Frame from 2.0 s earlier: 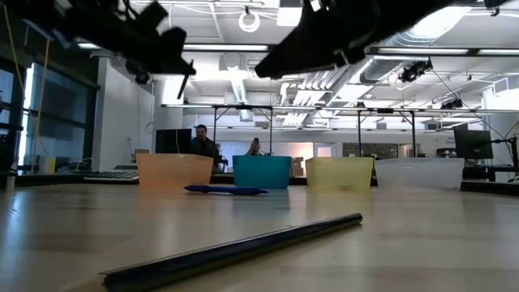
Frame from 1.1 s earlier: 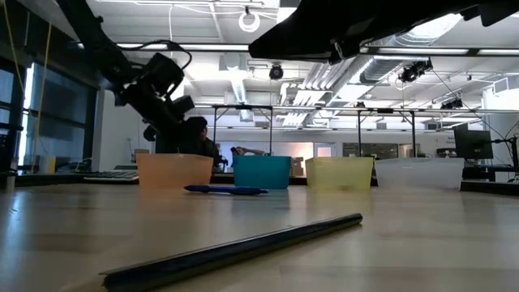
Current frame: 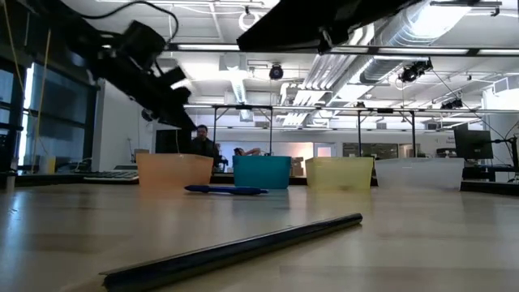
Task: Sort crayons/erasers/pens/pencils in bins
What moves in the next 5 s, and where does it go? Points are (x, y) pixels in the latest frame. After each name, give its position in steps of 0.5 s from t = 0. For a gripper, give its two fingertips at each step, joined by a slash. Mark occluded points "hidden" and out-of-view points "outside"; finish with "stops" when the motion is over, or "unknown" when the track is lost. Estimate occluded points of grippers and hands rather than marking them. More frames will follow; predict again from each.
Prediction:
black pencil: (223, 254) (223, 254) (223, 254) (235, 243) (254, 225) (315, 154) (339, 75) (434, 119) hidden hidden hidden
robot's left gripper: (194, 128)/(194, 128) (184, 68)/(184, 68) (176, 50)/(176, 50) (176, 51)/(176, 51) (176, 53)/(176, 52) (176, 54)/(176, 54) (176, 59)/(176, 59) stops
robot's right gripper: (240, 44)/(240, 44) (262, 84)/(261, 85) (322, 185)/(309, 182) (350, 227)/(333, 219) (347, 238)/(346, 238) (378, 152)/(377, 152) (384, 76)/(384, 76) (440, 119)/(440, 119) (441, 143)/(441, 143) (434, 160)/(434, 160) (434, 170)/(436, 170)

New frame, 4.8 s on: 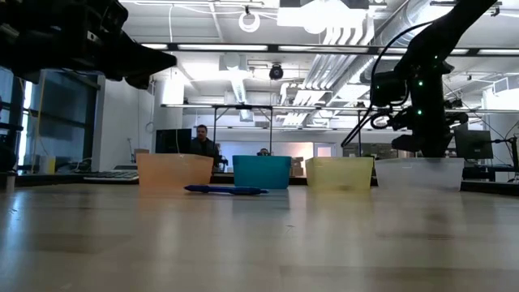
dark eraser: hidden hidden hidden hidden hidden hidden hidden hidden hidden (229, 75) (256, 112)
robot's left gripper: (177, 61)/(177, 61) (176, 63)/(176, 63) (173, 61)/(173, 61) (163, 84)/(163, 84) (83, 98)/(83, 98) (4, 164)/outside outside outside (98, 111)/(97, 110) (231, 77)/(231, 77) (257, 112)/(257, 112)
robot's right gripper: (435, 167)/(435, 167) (436, 172)/(441, 168) (384, 138)/(386, 137) (336, 99)/(336, 99) (343, 81)/(343, 81) (348, 76)/(348, 76) (348, 77)/(348, 77) (348, 77)/(348, 77) (347, 78)/(347, 78) (345, 73)/(345, 73) (332, 88)/(332, 88)

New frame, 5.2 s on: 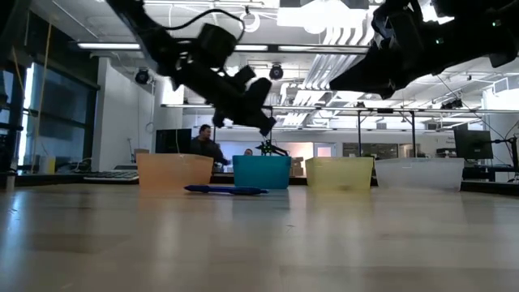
robot's left gripper: (266, 124)/(267, 124) (269, 149)/(269, 149) (267, 158)/(270, 158) (258, 117)/(261, 118) (261, 88)/(261, 88) (230, 86)/(230, 86) (186, 71)/(186, 71) (173, 56)/(173, 56) stops
robot's right gripper: (329, 87)/(329, 87) (328, 84)/(328, 84) (328, 84)/(328, 84) (329, 85)/(329, 85) (329, 87)/(329, 87) (326, 71)/(326, 71) (284, 57)/(284, 57) (252, 123)/(256, 124) (249, 182)/(255, 180) (249, 192)/(255, 190) (256, 196)/(257, 196)

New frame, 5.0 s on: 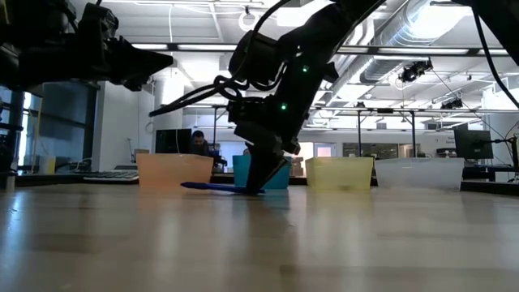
blue pen: (223, 188) (234, 157) (264, 91) hidden hidden hidden hidden hidden hidden hidden hidden
robot's left gripper: (173, 60)/(173, 60) (174, 61)/(174, 61) (174, 61)/(174, 61) (174, 61)/(174, 61) (174, 63)/(174, 63) (174, 63)/(174, 63) (174, 63)/(174, 63) (174, 63)/(174, 63) (174, 69)/(174, 69) (173, 71)/(173, 71) (166, 53)/(166, 53)
robot's right gripper: (256, 196)/(257, 196) (264, 161)/(265, 161) (291, 94)/(293, 95) (326, 121)/(328, 121) (347, 145)/(349, 144) (347, 165)/(349, 164) (353, 167)/(360, 164) (341, 128)/(344, 125) (300, 96)/(300, 96) (303, 100)/(303, 100) (356, 90)/(356, 90)

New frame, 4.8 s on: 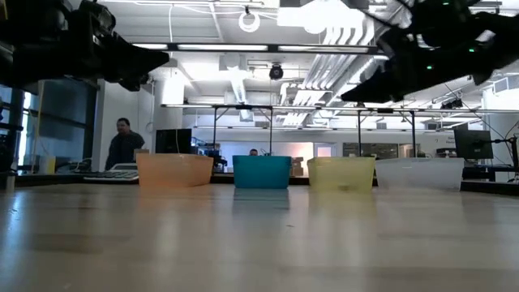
robot's left gripper: (169, 57)/(169, 57) (161, 50)/(161, 50) (156, 65)/(156, 65) (141, 61)/(141, 61) (140, 56)/(140, 56) (140, 72)/(140, 72) (141, 79)/(141, 79) stops
robot's right gripper: (339, 99)/(339, 99) (374, 89)/(374, 89) (383, 100)/(383, 100) (392, 93)/(392, 93) stops

